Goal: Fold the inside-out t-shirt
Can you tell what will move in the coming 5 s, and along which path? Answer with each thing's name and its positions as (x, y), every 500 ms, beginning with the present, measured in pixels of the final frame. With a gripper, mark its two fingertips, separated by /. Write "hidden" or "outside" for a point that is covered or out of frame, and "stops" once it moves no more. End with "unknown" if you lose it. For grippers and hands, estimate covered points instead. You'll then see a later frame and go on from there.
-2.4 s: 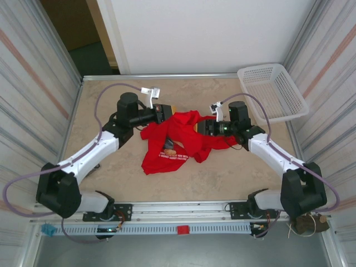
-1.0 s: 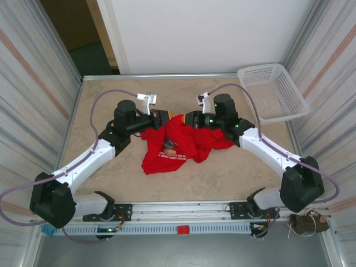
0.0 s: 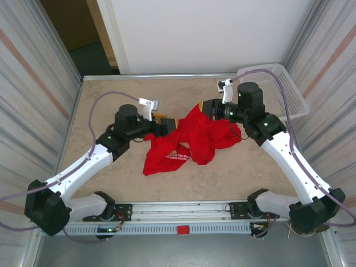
red t-shirt: (189, 137) (191, 135) (187, 135) (187, 135) (190, 136) (190, 144) (190, 144) (190, 144) (192, 138) (193, 126) (192, 110)
robot's left gripper: (168, 117)/(178, 122) (187, 116)/(187, 116) (178, 108)/(178, 108) (179, 111)/(179, 111) (181, 114)/(181, 114) (196, 143)/(203, 149) (145, 147)/(157, 146) (145, 154)/(158, 152) (153, 153)/(153, 153) (129, 63)/(129, 63) (117, 55)/(117, 55)
robot's right gripper: (201, 104)/(201, 104) (209, 101)/(209, 101) (219, 92)/(224, 92) (195, 122)/(205, 123) (213, 102)/(213, 102) (234, 136)/(247, 143) (219, 148)/(234, 153) (204, 147)/(218, 149) (212, 141)/(212, 141) (249, 53)/(249, 53) (284, 30)/(284, 30)

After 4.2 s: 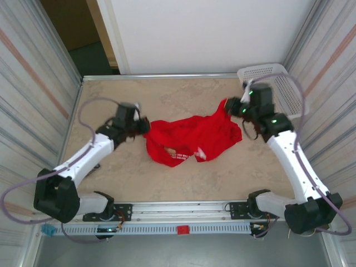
red t-shirt: (194, 135) (192, 119) (191, 104) (182, 99) (190, 65) (181, 123) stops
robot's left gripper: (148, 125)/(148, 125) (124, 55)/(125, 55) (115, 54)/(115, 54) (130, 53)/(130, 53) (126, 68)/(127, 68) (125, 141)/(137, 136) (125, 153)/(136, 148) (126, 142)/(138, 137) (134, 142)/(137, 141) (124, 148)/(126, 147) (117, 158)/(126, 151)
robot's right gripper: (227, 103)/(227, 103) (260, 45)/(260, 45) (279, 29)/(279, 29) (248, 31)/(248, 31) (247, 53)/(247, 53) (232, 154)/(239, 159) (226, 149)/(238, 155) (219, 144)/(230, 150) (224, 144)/(234, 152) (226, 145)/(236, 153) (228, 144)/(238, 153)

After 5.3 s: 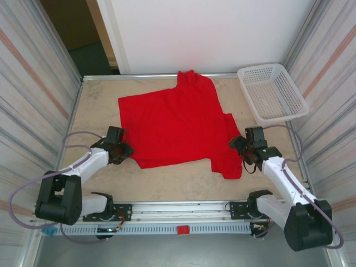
robot's left gripper: (123, 156)/(130, 151) (149, 126)/(153, 124) (131, 138)/(140, 133) (126, 147)/(133, 142) (116, 152)/(118, 150) (116, 162)/(121, 156) (138, 147)/(145, 144) (146, 143)/(146, 143) (135, 149)/(135, 149) (133, 150)/(133, 150) (140, 165)/(149, 161)
robot's right gripper: (233, 144)/(244, 153) (221, 145)/(232, 151) (217, 142)/(229, 148) (223, 146)/(234, 153) (227, 146)/(237, 155) (227, 146)/(237, 155) (229, 146)/(239, 155) (231, 147)/(241, 157) (234, 166)/(245, 175) (236, 171)/(236, 171) (249, 160)/(249, 160)

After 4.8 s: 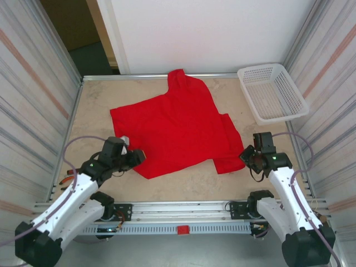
red t-shirt: (177, 131) (180, 132) (181, 132) (181, 132) (181, 132) (183, 125) (186, 110) (189, 94) (186, 82) (193, 60) (195, 82)
robot's left gripper: (138, 160)/(144, 157) (130, 164)/(139, 161) (135, 171)/(143, 168) (137, 167)/(146, 164) (139, 168)/(146, 166) (130, 126)/(130, 125) (105, 52)/(105, 52) (86, 36)/(86, 36) (107, 22)/(107, 22) (97, 36)/(97, 36) (92, 29)/(92, 29)
robot's right gripper: (244, 158)/(244, 158) (253, 160)/(253, 160) (252, 159)/(252, 159) (252, 159)/(252, 159) (251, 158)/(251, 158) (256, 123)/(256, 123) (295, 53)/(295, 53) (299, 34)/(299, 34) (276, 5)/(276, 5) (292, 30)/(292, 30) (305, 17)/(305, 17)

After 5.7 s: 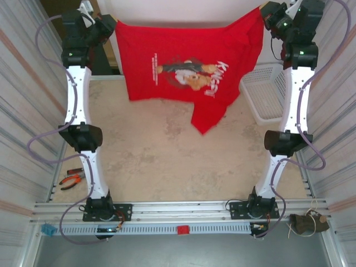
red t-shirt: (189, 65) (188, 65) (185, 97) (184, 118) (184, 123) (184, 123) (184, 125) stops
robot's left gripper: (114, 19)/(114, 19) (121, 61)/(121, 61) (127, 133)/(127, 133) (125, 147)/(125, 147) (110, 150)/(119, 143) (118, 161)/(127, 154) (126, 161)/(134, 154) (129, 161)/(137, 154) (122, 148)/(130, 140) (125, 100)/(133, 95) (122, 88)/(130, 85)
robot's right gripper: (264, 6)/(264, 6) (250, 66)/(250, 66) (230, 156)/(230, 156) (234, 168)/(234, 168) (235, 157)/(245, 165) (238, 172)/(246, 179) (233, 171)/(239, 176) (234, 176)/(234, 176) (235, 153)/(245, 163) (240, 125)/(246, 131) (230, 132)/(237, 137)

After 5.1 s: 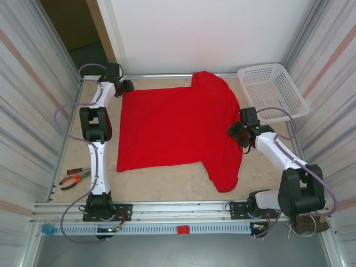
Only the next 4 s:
red t-shirt: (185, 127) (185, 127) (184, 127) (176, 125) (171, 123) (171, 123) (172, 124) (178, 126) (184, 129)
robot's left gripper: (123, 91)/(131, 88) (124, 89)/(130, 87) (128, 92)/(128, 92) (117, 85)/(117, 85) (105, 91)/(116, 84) (118, 122)/(129, 115) (119, 141)/(128, 132) (118, 141)/(127, 131) (116, 142)/(125, 133)
robot's right gripper: (230, 132)/(236, 137) (230, 134)/(236, 140) (230, 134)/(236, 140) (231, 134)/(237, 139) (235, 122)/(240, 127) (226, 117)/(232, 121) (229, 124)/(229, 124) (239, 132)/(239, 132) (239, 126)/(245, 133)

